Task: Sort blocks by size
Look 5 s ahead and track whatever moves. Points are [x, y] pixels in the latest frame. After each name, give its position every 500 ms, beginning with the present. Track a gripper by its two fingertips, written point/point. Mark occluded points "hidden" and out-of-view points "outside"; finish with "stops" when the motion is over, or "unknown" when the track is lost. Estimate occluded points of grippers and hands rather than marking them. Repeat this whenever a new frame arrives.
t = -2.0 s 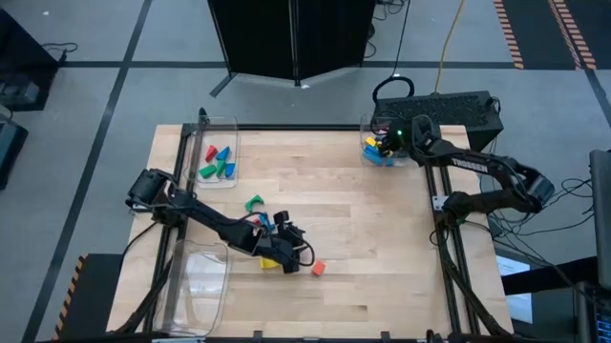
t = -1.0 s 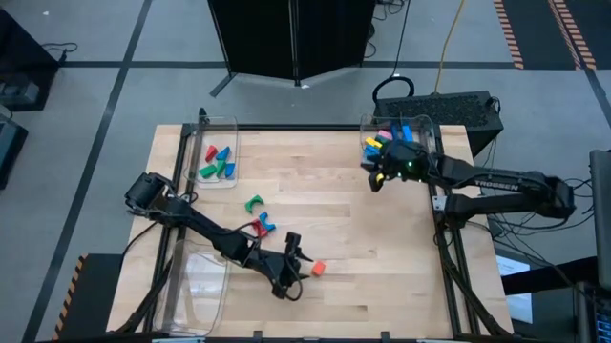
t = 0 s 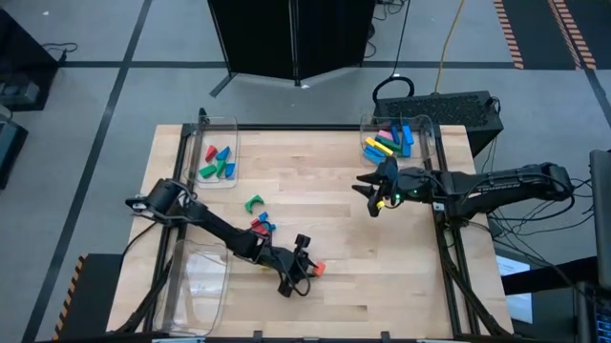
orange triangular block: [318, 269] [318, 269] [322, 266] [312, 241] [294, 209] [268, 182] hidden hidden hidden hidden [216, 170]
robot's left gripper: [318, 268]/[316, 276] [316, 269]/[315, 274] [317, 270]/[316, 270] [309, 251]/[309, 251] [292, 215]/[292, 215] [262, 182]/[262, 182] [232, 160]/[233, 161] [213, 151]/[213, 151] [209, 159]/[209, 159] stops
robot's right gripper: [353, 186]/[357, 179] [353, 186]/[357, 179] [353, 187]/[356, 179] [353, 192]/[356, 185] [353, 193]/[357, 185] [353, 194]/[356, 186] [348, 199]/[351, 191] stops

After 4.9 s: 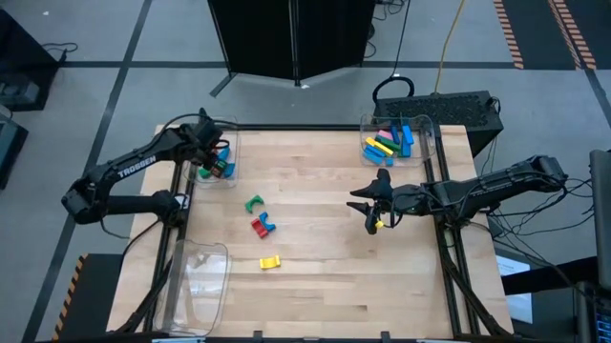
robot's left gripper: [207, 157]/[212, 161] [214, 153]/[218, 158] [232, 177]/[235, 183] [249, 209]/[250, 216] [261, 228]/[262, 234] [261, 228]/[262, 235] [266, 230]/[267, 236] [260, 228]/[263, 234] [261, 228]/[264, 233] [260, 228]/[261, 230] [238, 226]/[239, 228]

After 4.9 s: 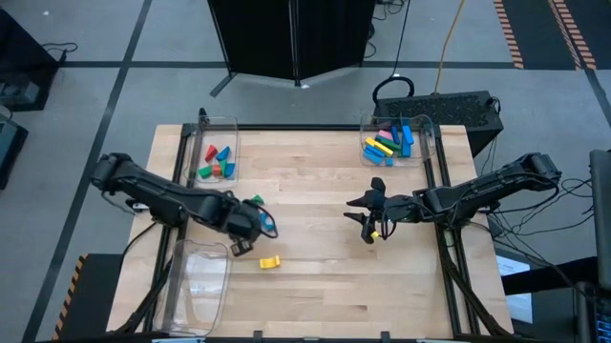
robot's left gripper: [244, 226]/[245, 227] [219, 252]/[219, 254] [211, 276]/[211, 277] [215, 286]/[215, 287] [216, 287]/[217, 289] [215, 286]/[218, 293] [203, 279]/[206, 285] [208, 253]/[213, 260] [224, 236]/[228, 242] [238, 211]/[242, 217] [252, 192]/[257, 197]
robot's right gripper: [344, 213]/[347, 204] [345, 213]/[347, 205] [345, 216]/[347, 207] [344, 215]/[347, 206] [342, 209]/[344, 199] [340, 196]/[342, 186] stops

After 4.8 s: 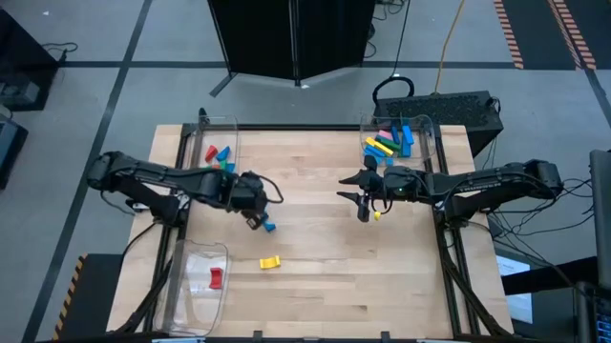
green arch block: hidden hidden [254, 203] hidden hidden hidden hidden hidden [222, 249] [211, 263] hidden
robot's left gripper: [251, 199]/[256, 204] [252, 189]/[257, 195] [253, 196]/[257, 202] [248, 201]/[252, 206] [251, 203]/[252, 204] [249, 203]/[250, 204] [247, 210]/[249, 211] [241, 226]/[242, 227] [220, 250]/[222, 251] [208, 265]/[209, 266] [199, 274]/[201, 275]

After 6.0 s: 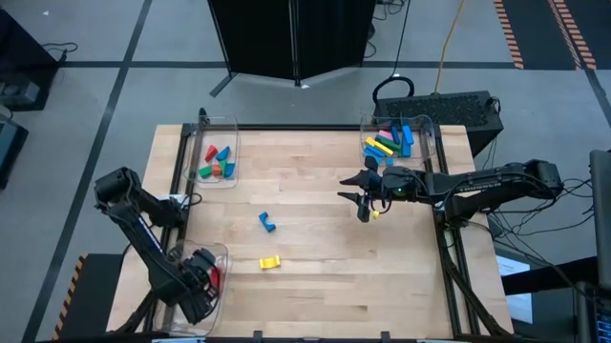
yellow arch block: [270, 262] [270, 262] [270, 262] [270, 262] [270, 262] [270, 262] [270, 262] [270, 262] [269, 261] [259, 251] [236, 243]
robot's left gripper: [193, 273]/[199, 278] [199, 268]/[204, 274] [244, 246]/[248, 253] [257, 240]/[262, 258] [262, 245]/[265, 268] [264, 251]/[265, 272] [266, 256]/[267, 270] [265, 257]/[267, 271] [265, 259]/[266, 267] [253, 248]/[255, 255] [227, 240]/[230, 248]
robot's right gripper: [338, 192]/[340, 183] [338, 199]/[339, 189] [341, 208]/[342, 199] [346, 216]/[348, 207] [349, 223]/[352, 214] stops

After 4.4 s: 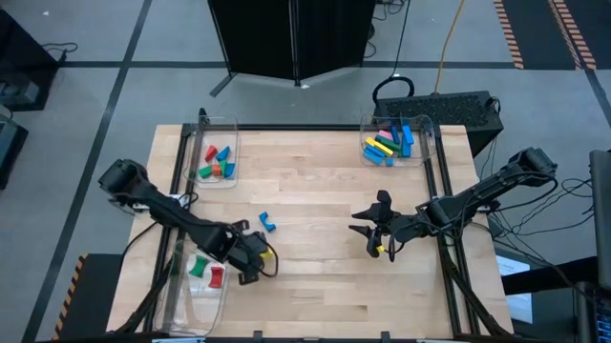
yellow arch block: [264, 254] [243, 238] [210, 262] [197, 269] [204, 272] stops
robot's left gripper: [258, 251]/[259, 259] [235, 238]/[237, 247] [200, 262]/[203, 270] [186, 265]/[189, 273] [194, 270]/[197, 277] [196, 269]/[200, 279] [191, 274]/[195, 289] [209, 259]/[212, 275] [228, 238]/[233, 254] [250, 214]/[253, 231] [264, 211]/[273, 228]

